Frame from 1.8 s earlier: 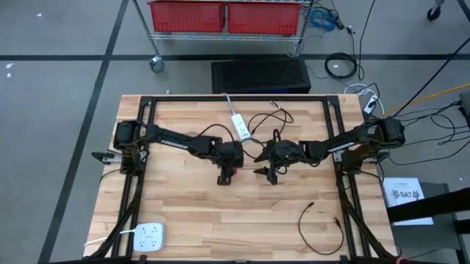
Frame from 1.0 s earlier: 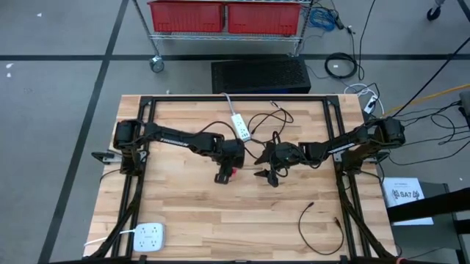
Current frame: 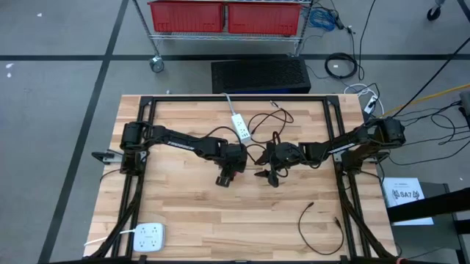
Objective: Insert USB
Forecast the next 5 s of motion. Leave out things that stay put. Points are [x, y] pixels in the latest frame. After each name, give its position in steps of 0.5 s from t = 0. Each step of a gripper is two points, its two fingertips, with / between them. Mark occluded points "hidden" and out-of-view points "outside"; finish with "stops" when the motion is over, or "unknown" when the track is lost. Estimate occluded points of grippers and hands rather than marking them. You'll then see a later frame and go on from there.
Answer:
red USB charger plug: [233, 172] hidden [250, 137] [281, 155] [312, 174] [318, 177] [318, 177] hidden hidden hidden [244, 136]
robot's left gripper: [236, 168]/[234, 174] [243, 154]/[242, 160] [249, 136]/[249, 141] [242, 132]/[242, 132] [239, 131]/[239, 131] [242, 139]/[242, 139] [242, 141]/[242, 141] [242, 141]/[242, 141] [241, 141]/[241, 142] [241, 142]/[241, 142] [234, 140]/[234, 140]
robot's right gripper: [254, 174]/[254, 164] [260, 170]/[260, 161] [256, 157]/[257, 150] [255, 145]/[257, 139] [264, 155]/[266, 149] [299, 175]/[303, 168] [311, 179]/[317, 169] [317, 185]/[322, 174] [315, 188]/[318, 182] [275, 173]/[276, 168] [243, 141]/[243, 135]

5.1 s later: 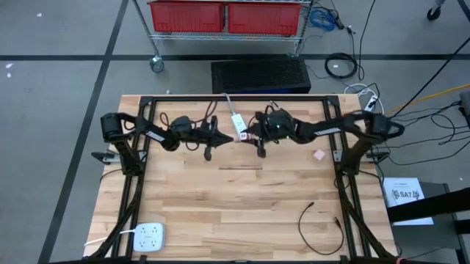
red USB charger plug: [244, 136] [240, 137] [237, 137] [235, 136] [237, 129] [235, 136] [233, 139] [232, 131] [228, 134] [229, 128] [228, 130]
narrow white power strip: [241, 127] [239, 131] [237, 136] [234, 133] [233, 128] [231, 127] [229, 127] [228, 128] [227, 127] [221, 125] [219, 124]
robot's left gripper: [233, 140]/[233, 140] [233, 140]/[233, 140] [232, 137]/[232, 137] [229, 138]/[229, 138] [225, 137]/[225, 137] [222, 131]/[222, 132] [223, 132]/[223, 133] [218, 128]/[218, 128] [218, 126]/[218, 127] [220, 128]/[220, 128] [223, 129]/[223, 130]
robot's right gripper: [241, 140]/[241, 134] [239, 131]/[239, 126] [235, 137]/[235, 133] [233, 139]/[233, 134] [234, 132]/[234, 127] [233, 137]/[234, 132] [229, 130]/[230, 125] [230, 128]/[232, 124] [225, 145]/[225, 140] [226, 129]/[227, 124] [224, 135]/[225, 130]

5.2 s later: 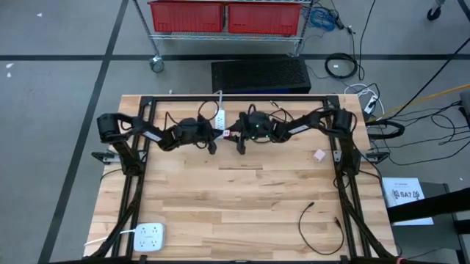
robot's left gripper: [225, 133]/[225, 133] [224, 136]/[224, 137] [228, 137]/[228, 146] [228, 136]/[229, 145] [229, 138]/[229, 147] [234, 136]/[234, 146] stops
robot's right gripper: [223, 137]/[224, 132] [227, 134]/[227, 129] [226, 137]/[227, 131] [225, 139]/[225, 133] [225, 141]/[224, 135] [225, 142]/[225, 136] [225, 143]/[225, 137] [226, 143]/[226, 135] [234, 133]/[235, 125] [230, 135]/[231, 126] [227, 143]/[228, 131]

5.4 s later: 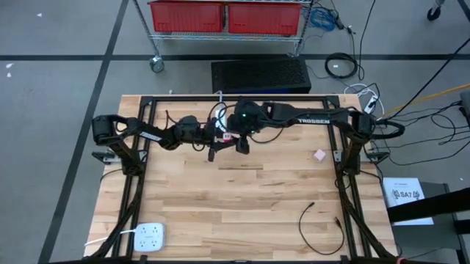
robot's right gripper: [227, 143]/[227, 133] [227, 142]/[227, 135] [226, 144]/[226, 138] [228, 145]/[228, 140] [233, 147]/[233, 140] [230, 146]/[230, 139] [229, 148]/[229, 139] [229, 145]/[229, 140] [228, 142]/[229, 137] [229, 139]/[229, 134] [226, 136]/[226, 130]

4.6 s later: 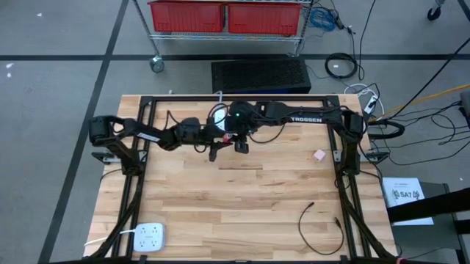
red USB charger plug: [228, 137] [226, 131] [229, 127] [231, 127] [237, 128] [242, 133] [240, 143] [240, 144] [241, 146] hidden hidden
narrow white power strip: [220, 124] [220, 124] [220, 124] [220, 124] [220, 124] [228, 135] [235, 142] [237, 143] [238, 144] [240, 141] [239, 129]
robot's left gripper: [232, 138]/[232, 145] [231, 140]/[231, 148] [218, 134]/[220, 143] [208, 114]/[212, 119] [215, 104]/[216, 105] [225, 121]/[225, 121] [229, 131]/[229, 131] stops
robot's right gripper: [228, 139]/[228, 133] [226, 136]/[226, 130] [229, 127]/[229, 121] [230, 130]/[230, 125] [237, 132]/[237, 127] [244, 134]/[244, 129] [239, 147]/[238, 141] [242, 147]/[241, 142] [241, 148]/[240, 143] [242, 148]/[241, 143] [242, 142]/[240, 136]

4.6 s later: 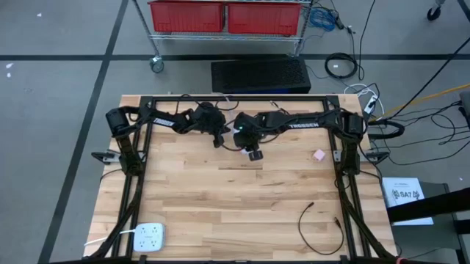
red USB charger plug: hidden hidden hidden hidden [245, 149] [252, 148] [250, 144] [247, 159] stops
narrow white power strip: [240, 140] [239, 127] [239, 125] [240, 132] [241, 144] [239, 132] [235, 127] stops
robot's left gripper: [230, 131]/[230, 131] [230, 131]/[230, 131] [230, 131]/[230, 131] [230, 132]/[230, 132] [232, 136]/[232, 136] [232, 135]/[232, 135] [235, 140]/[235, 140] [230, 145]/[230, 146] [231, 144]/[231, 144] stops
robot's right gripper: [243, 148]/[241, 142] [242, 137]/[241, 131] [244, 129]/[242, 124] [251, 141]/[249, 137] [249, 151]/[247, 146] [261, 145]/[260, 140] [257, 145]/[255, 140] [250, 163]/[249, 158] [250, 165]/[250, 154] [255, 161]/[254, 150] [260, 158]/[260, 155]

